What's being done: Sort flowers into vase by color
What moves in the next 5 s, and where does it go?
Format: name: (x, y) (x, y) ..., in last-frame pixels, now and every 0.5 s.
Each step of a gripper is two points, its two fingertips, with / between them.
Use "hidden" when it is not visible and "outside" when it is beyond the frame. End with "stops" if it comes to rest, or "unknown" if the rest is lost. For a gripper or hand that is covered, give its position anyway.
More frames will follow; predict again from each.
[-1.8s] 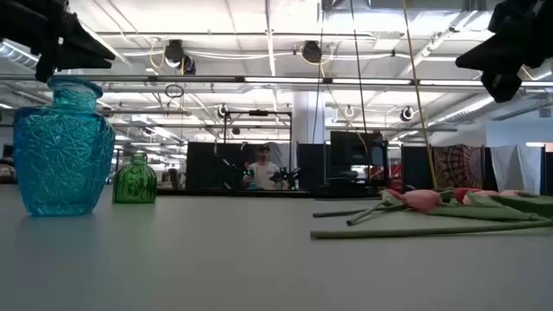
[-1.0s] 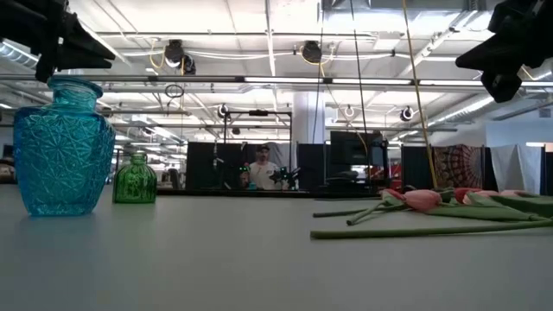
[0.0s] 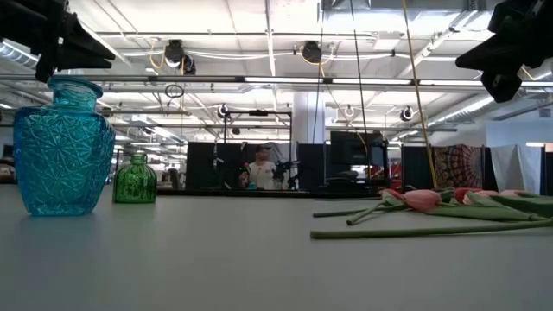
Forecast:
robot's right gripper: (456, 64)/(456, 64) (456, 64)/(456, 64) (453, 55)/(453, 55) (451, 40)/(451, 40) outside outside (407, 17)/(407, 17) (474, 59)/(474, 59) (542, 136)/outside (546, 197)/outside (537, 226)/outside

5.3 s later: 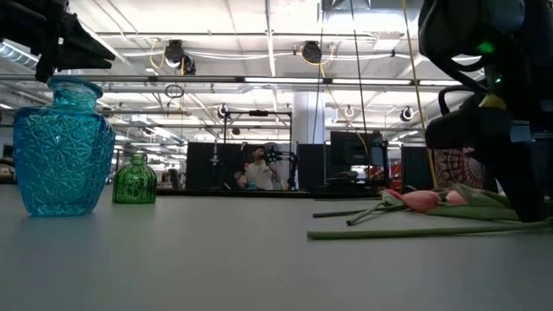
pink tulip: (506, 203) (506, 200) (496, 189) (495, 184) (493, 155) (450, 92) (360, 24) (337, 14) (334, 15) (332, 16) (329, 16)
red tulip: (481, 229) (481, 226) (470, 227) stops
robot's left gripper: (112, 67)/(115, 59) (112, 67)/(115, 59) (112, 67)/(115, 59) (112, 67)/(115, 59) (112, 67)/(115, 59) (112, 67)/(115, 59) (112, 67)/(115, 59) (112, 67)/(115, 60) (111, 66)/(115, 60) (133, 31)/(134, 20) outside
robot's right gripper: (532, 225)/outside (537, 217)/(551, 217) (518, 201)/(532, 202) (524, 201)/(525, 201) (542, 163)/(544, 164) (423, 93)/(424, 94) (331, 10)/(331, 11) outside outside stops

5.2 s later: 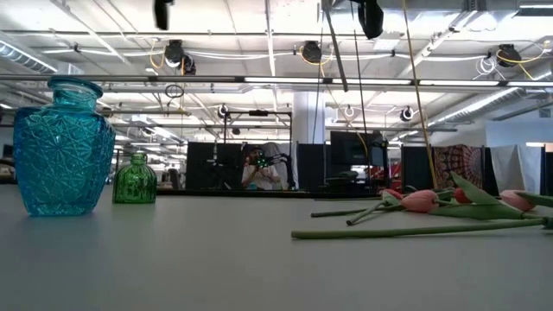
pink tulip: (328, 16) (329, 21) (330, 24) (327, 19) (322, 10) (326, 7) (321, 6) (314, 6) (308, 5) (308, 5) hidden

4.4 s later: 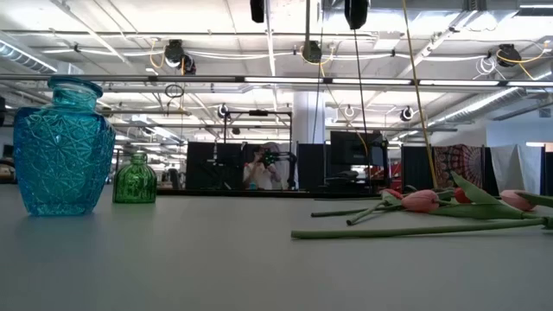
pink tulip: (308, 5) hidden hidden (188, 9) (139, 18) (103, 27) (86, 31) (111, 37) (137, 44) (153, 48) (158, 57)
robot's left gripper: outside outside outside outside outside (117, 9)/(117, 9) (104, 11)/(104, 11) (142, 20)/(142, 20) (150, 21)/(150, 20) (163, 26)/(163, 25) (169, 33)/(169, 33)
robot's right gripper: outside outside outside outside outside/(302, 2) outside/(302, 6) outside/(304, 12) outside/(305, 14) stops

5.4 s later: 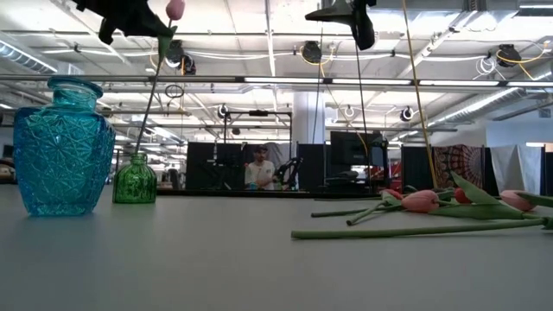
pink tulip: (162, 64) (164, 72) (167, 85) (169, 99) (173, 101) stops
robot's left gripper: (172, 37)/(172, 37) (177, 45)/(177, 45) (171, 60)/(176, 57) (168, 71)/(174, 65) (183, 17)/(184, 4) outside stops
robot's right gripper: outside/(306, 17) outside/(305, 16) outside/(307, 20) (302, 2)/(307, 22) (307, 18)/(314, 38) (349, 57)/(361, 78) (404, 96)/(422, 109) (439, 138)/(459, 145) (464, 180)/(483, 180) (458, 209)/(475, 207) (455, 211)/(471, 210)

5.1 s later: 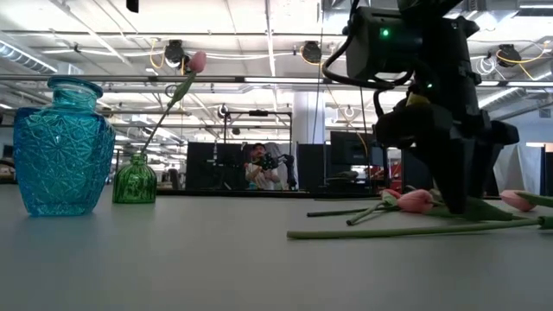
pink tulip: (467, 210) (459, 210) (452, 205) (440, 170) (409, 115) (356, 47) (321, 19) (312, 17) (305, 12) (296, 12) (294, 12)
red tulip: (467, 227) (465, 228) (462, 225) (459, 199) (422, 160) (382, 189) (374, 219) stops
red tulip: (381, 204) (361, 203) (347, 202) stops
robot's right gripper: (457, 211)/(470, 210) (465, 210)/(465, 210) (465, 209)/(465, 209) (448, 171)/(448, 171) (401, 112)/(401, 112) (350, 48)/(350, 48) outside outside outside outside outside

